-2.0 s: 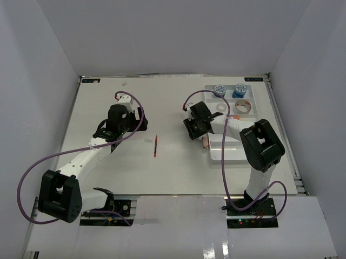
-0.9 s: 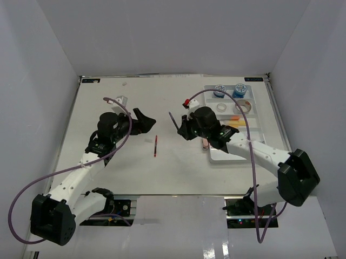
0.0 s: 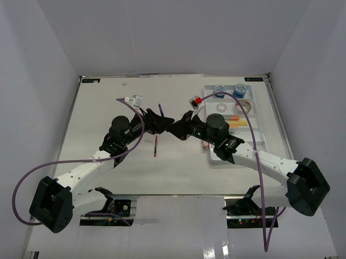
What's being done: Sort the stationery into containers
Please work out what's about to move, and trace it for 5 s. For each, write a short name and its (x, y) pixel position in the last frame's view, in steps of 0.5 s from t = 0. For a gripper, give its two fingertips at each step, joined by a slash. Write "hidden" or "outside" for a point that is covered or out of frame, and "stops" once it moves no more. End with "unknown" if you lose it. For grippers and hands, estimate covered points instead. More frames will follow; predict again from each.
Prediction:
purple pen: (163, 117) (162, 118) (164, 121) (149, 112) (150, 123) (150, 124) (150, 124) (151, 125) (151, 125) (154, 127) (154, 127)
clear pen cap: (183, 116) (183, 116) (183, 116) (183, 116) (183, 116) hidden hidden hidden hidden (165, 98) (155, 105)
robot's left gripper: (166, 118)/(174, 119) (171, 117)/(172, 118) (171, 119)/(172, 119) (156, 112)/(157, 112) (156, 122)/(157, 123) (156, 124)/(157, 124) (156, 124)/(157, 125) (157, 125)/(158, 125) (159, 125)/(160, 126) (162, 127)/(163, 128) (163, 127)/(163, 128)
robot's right gripper: (165, 127)/(166, 127) (165, 129)/(165, 129) (165, 132)/(168, 130) (183, 129)/(196, 125) (179, 114)/(190, 110) (182, 118)/(189, 115) (180, 117)/(185, 114) (181, 116)/(182, 115) (176, 105)/(177, 104) (161, 94)/(162, 93) (153, 99)/(153, 98)

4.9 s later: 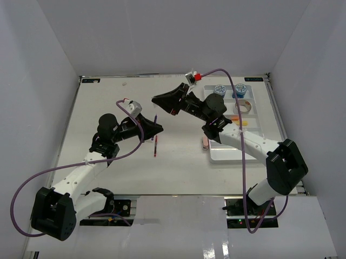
robot's left gripper: (163, 127)/(163, 128) (163, 126)/(164, 127) (164, 125)/(164, 126) (164, 124)/(165, 125) (165, 124)/(165, 125) (166, 124)/(166, 125) (167, 124)/(167, 125) stops
robot's right gripper: (152, 98)/(153, 97) (153, 103)/(153, 102) (153, 102)/(154, 102) (152, 104)/(152, 103) (153, 105)/(153, 104) (154, 104)/(154, 104) (154, 104)/(154, 103) (154, 102)/(154, 101) (156, 101)/(156, 100) (157, 101)/(158, 100) (158, 104)/(158, 103)

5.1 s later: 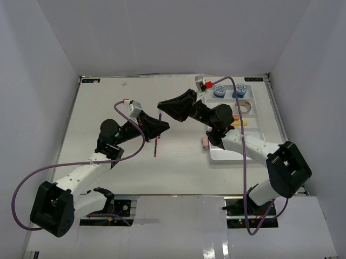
clear pen cap: (159, 109) (160, 109) (160, 107) (160, 105) (164, 106) (167, 110) hidden hidden hidden hidden hidden
robot's right gripper: (158, 104)/(158, 103) (159, 105)/(159, 104) (159, 108)/(160, 106) (163, 115)/(166, 102) (177, 114)/(185, 102) (167, 102)/(176, 89) (157, 107)/(165, 97) (157, 107)/(160, 102) (156, 107)/(158, 105) stops

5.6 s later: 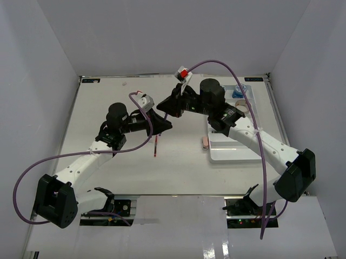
purple pen: (164, 124) (164, 123) (164, 122) (164, 122) (165, 123) (165, 126) (164, 128) (164, 128) (166, 131) (173, 135) (203, 131)
robot's left gripper: (172, 124)/(172, 125) (172, 123)/(173, 124) (172, 122)/(172, 123) (172, 121)/(173, 122) (172, 122)/(173, 123) (173, 128)/(173, 129) (173, 129)/(173, 130) (172, 126)/(173, 127) (171, 128)/(172, 130) (169, 123)/(171, 132) (163, 117)/(170, 129)
robot's right gripper: (157, 107)/(157, 107) (157, 107)/(158, 106) (157, 108)/(158, 107) (158, 108)/(158, 107) (156, 109)/(157, 108) (155, 114)/(156, 113) (155, 116)/(156, 115) (156, 114)/(156, 113) (157, 118)/(158, 117) (164, 121)/(165, 120) (199, 114)/(200, 114)

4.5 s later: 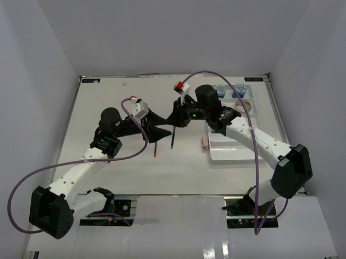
purple pen: (174, 136) (206, 131) (225, 133) (223, 135) (221, 138) (221, 139) (221, 139) (221, 139) hidden hidden hidden
robot's left gripper: (169, 122)/(171, 132) (162, 117)/(170, 128) (147, 116)/(160, 122) (142, 117)/(157, 121) (142, 117)/(157, 121) (142, 117)/(157, 121) (139, 125)/(154, 126) (135, 136)/(150, 134) (146, 149)/(159, 148) (152, 151)/(159, 150) (159, 151)/(159, 151)
robot's right gripper: (165, 121)/(166, 120) (203, 114)/(204, 113) (234, 118)/(234, 118) (232, 122)/(233, 123) (228, 128)/(233, 131) (229, 126)/(240, 130) (231, 118)/(246, 120) (203, 127)/(219, 123) (194, 139)/(210, 134) stops

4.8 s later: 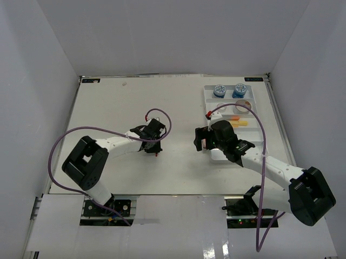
red pen: (157, 146) (165, 140) (176, 128) (182, 123) (184, 126) (184, 127) (184, 128) (184, 128) (184, 128) (181, 127) (159, 118)
robot's left gripper: (157, 151)/(158, 151) (164, 145)/(165, 145) (175, 133)/(176, 133) (180, 129)/(180, 130) (181, 132)/(181, 133) (181, 134)/(182, 135) (183, 134)/(186, 141) (188, 133)/(189, 137) (188, 135)/(189, 136) (187, 134)/(188, 136) (162, 121)/(163, 121)
robot's right gripper: (194, 142)/(210, 137) (193, 140)/(207, 135) (183, 128)/(195, 121) (177, 128)/(185, 119) (179, 124)/(182, 121) (179, 124)/(180, 123) (178, 126)/(178, 125) (177, 126)/(177, 125) (177, 126)/(177, 125) (178, 129)/(185, 120) (193, 117)/(205, 107)

